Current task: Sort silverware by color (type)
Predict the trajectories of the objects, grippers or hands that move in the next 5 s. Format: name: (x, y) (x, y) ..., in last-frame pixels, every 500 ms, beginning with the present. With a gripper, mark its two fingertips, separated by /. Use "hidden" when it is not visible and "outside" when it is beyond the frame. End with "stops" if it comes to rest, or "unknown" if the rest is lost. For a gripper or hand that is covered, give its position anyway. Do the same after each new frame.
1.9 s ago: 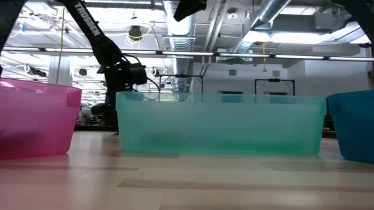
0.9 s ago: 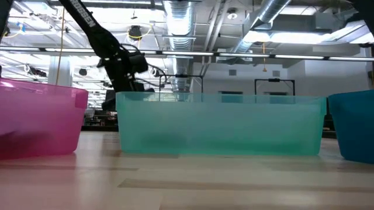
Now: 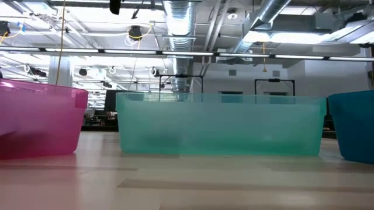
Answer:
metal spoon with dark handle: (142, 2) (155, 10) (164, 30) (171, 29) (172, 30) (176, 33) (211, 35) (266, 27) hidden hidden hidden
robot's left gripper: outside (156, 8)/(156, 8) (167, 30)/(167, 30) (175, 24)/(175, 24) (174, 26)/(174, 26) (176, 25)/(176, 25) (165, 24)/(169, 22) (150, 4)/outside (130, 4)/outside outside outside
robot's right gripper: outside outside outside/(194, 9) (179, 11)/(189, 22) (179, 11)/(187, 21) (183, 18)/(184, 18) (217, 19)/(217, 19) (264, 15)/(264, 15) (326, 18)/(326, 19) outside outside

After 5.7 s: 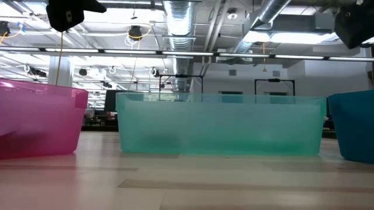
robot's left gripper: (105, 9)/outside (107, 11)/outside (109, 11)/outside (110, 12)/outside (109, 12)/outside outside outside outside outside outside outside

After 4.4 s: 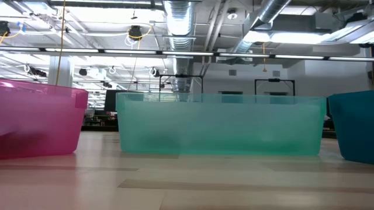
robot's left gripper: outside outside outside outside outside (75, 24)/(66, 10) (76, 30)/(67, 18) stops
robot's right gripper: outside outside outside outside outside (335, 17)/(325, 26) (319, 49)/(314, 55) stops

